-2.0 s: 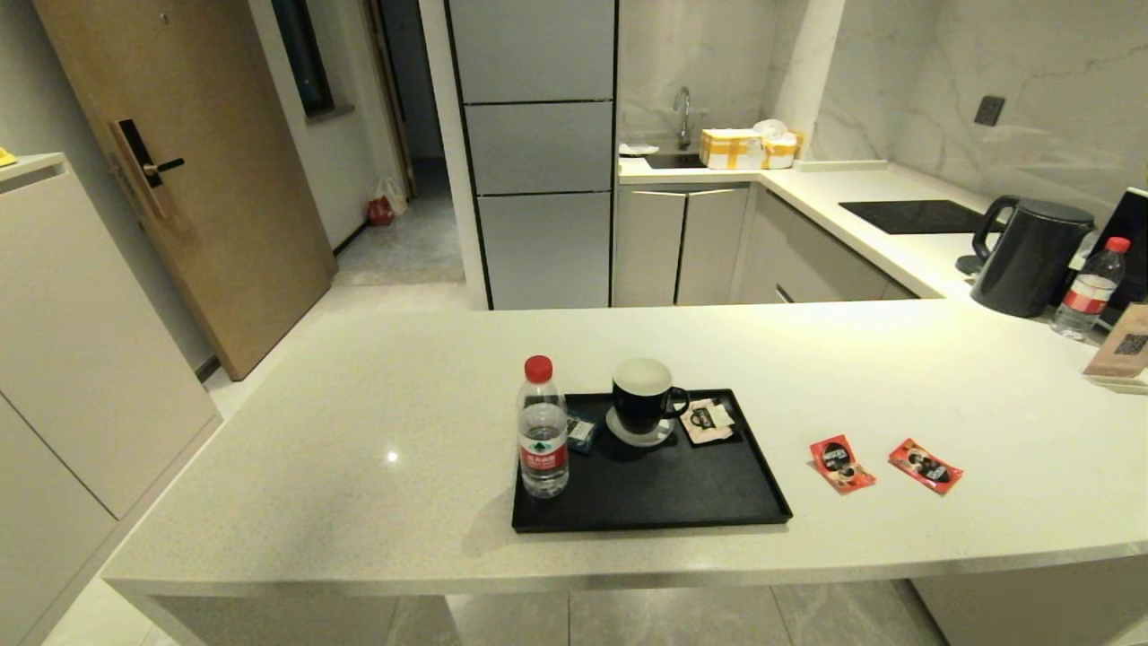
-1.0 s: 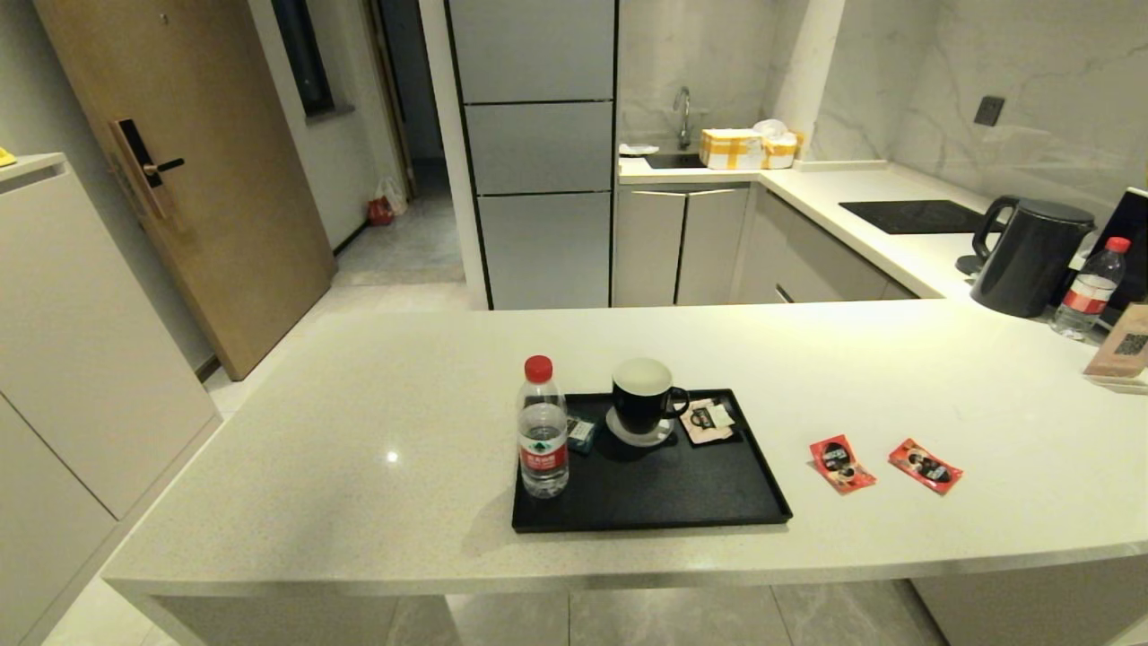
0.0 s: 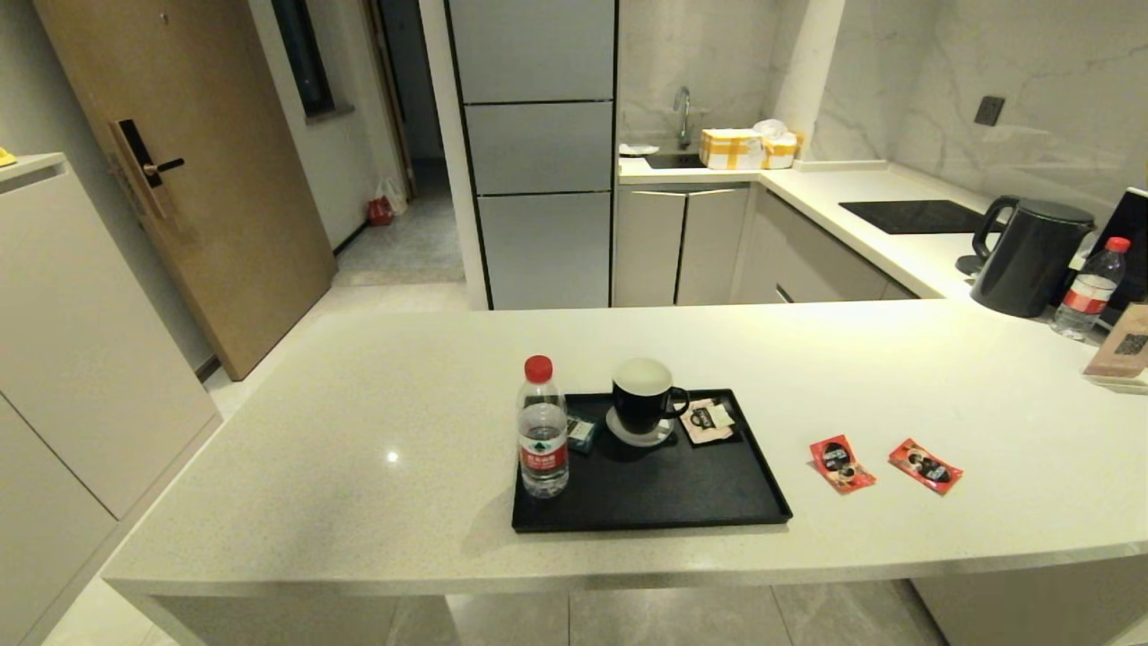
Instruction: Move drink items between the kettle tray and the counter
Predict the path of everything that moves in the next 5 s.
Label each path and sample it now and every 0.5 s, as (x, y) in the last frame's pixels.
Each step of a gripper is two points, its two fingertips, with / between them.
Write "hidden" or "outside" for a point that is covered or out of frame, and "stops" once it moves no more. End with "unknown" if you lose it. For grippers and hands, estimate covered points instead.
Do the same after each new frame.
red coffee sachet: (841, 465) (841, 465) (841, 465) (841, 465) (841, 465) (841, 465) (841, 465) (841, 465) (849, 474) (855, 477) (816, 454)
robot's right gripper: outside outside outside (1034, 589)/(1037, 590) (890, 426)/(892, 427) (827, 413)/(861, 433) (800, 428)/(854, 456) (815, 442)/(882, 471) (828, 451)/(872, 468) (845, 463)/(847, 464) (802, 424)/(804, 425)

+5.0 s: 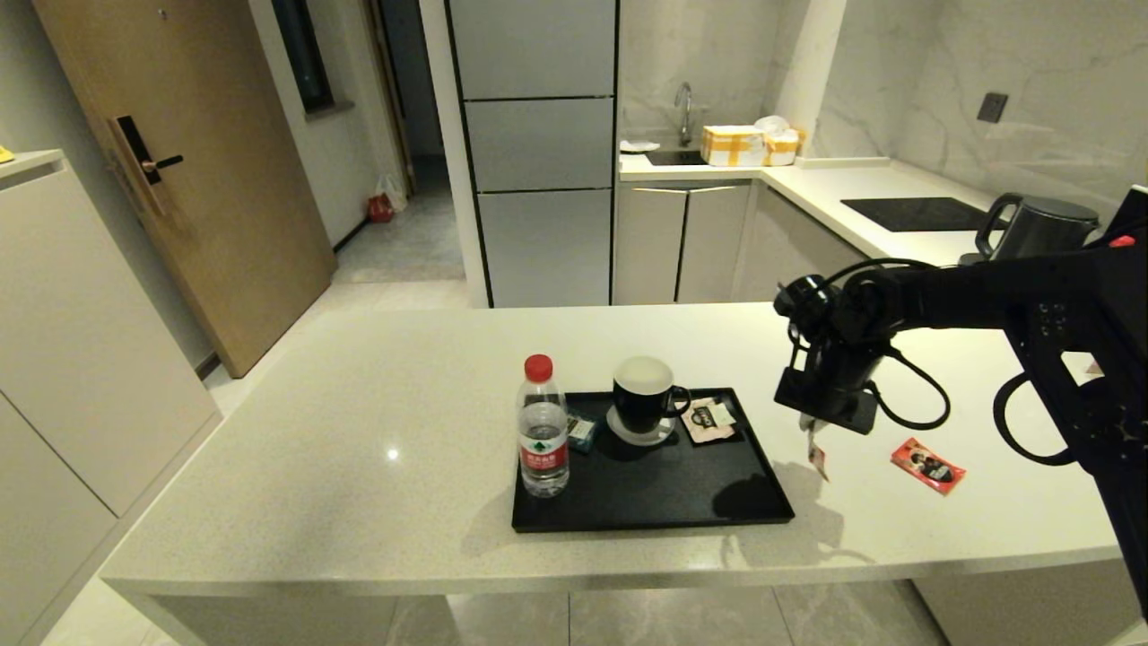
red coffee sachet: (816, 454) (762, 447) (740, 448) (707, 459) stops
red coffee sachet: (927, 467) (927, 467) (927, 467) (927, 467) (927, 467) (927, 467) (927, 467) (926, 468) (927, 470) (908, 464) (885, 456)
robot's right gripper: (802, 424)/(804, 425) (739, 415)/(741, 415) (725, 418)/(727, 419) (696, 419)/(739, 429) (777, 415)/(839, 445) (860, 418)/(926, 465) (869, 435)/(940, 483) (874, 440)/(944, 488) (879, 446)/(948, 493) (894, 462)/(928, 485) (875, 459)/(879, 461)

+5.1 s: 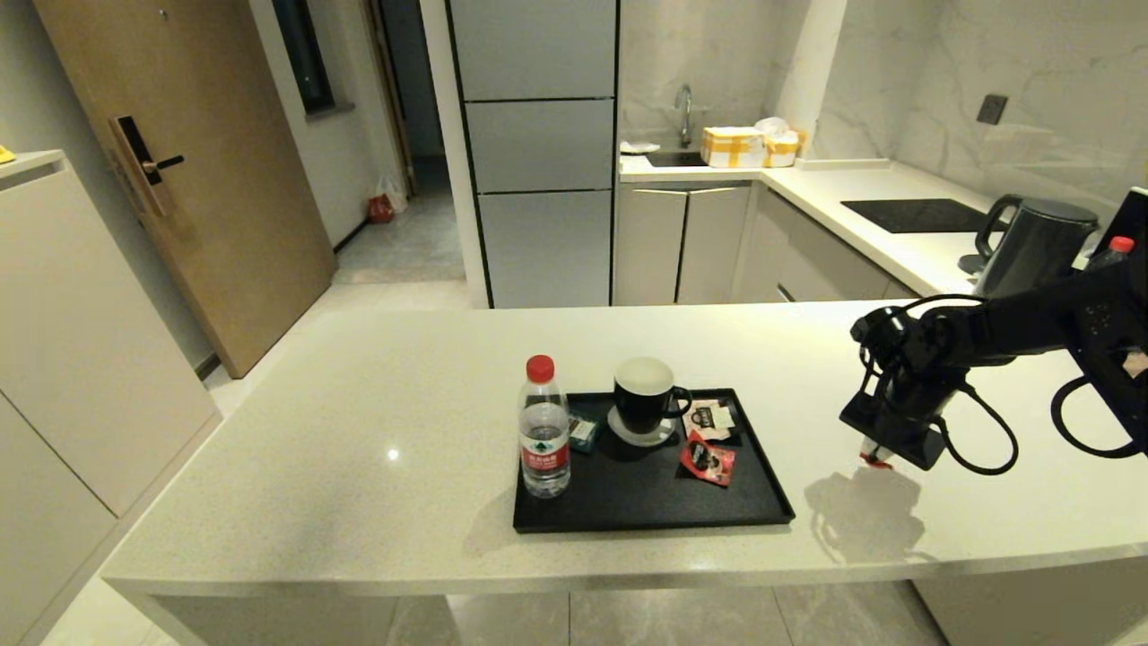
red coffee sachet: (707, 459) (707, 459) (704, 459) (683, 459) (656, 457) (630, 454) stops
red coffee sachet: (879, 454) (758, 408) (717, 441) (689, 472) (660, 470) (633, 468) stops
robot's right gripper: (865, 451)/(869, 453) (739, 403)/(743, 404) (708, 446)/(712, 446) (689, 456)/(732, 464) (732, 388)/(803, 410) (797, 318)/(844, 334) outside outside outside outside outside

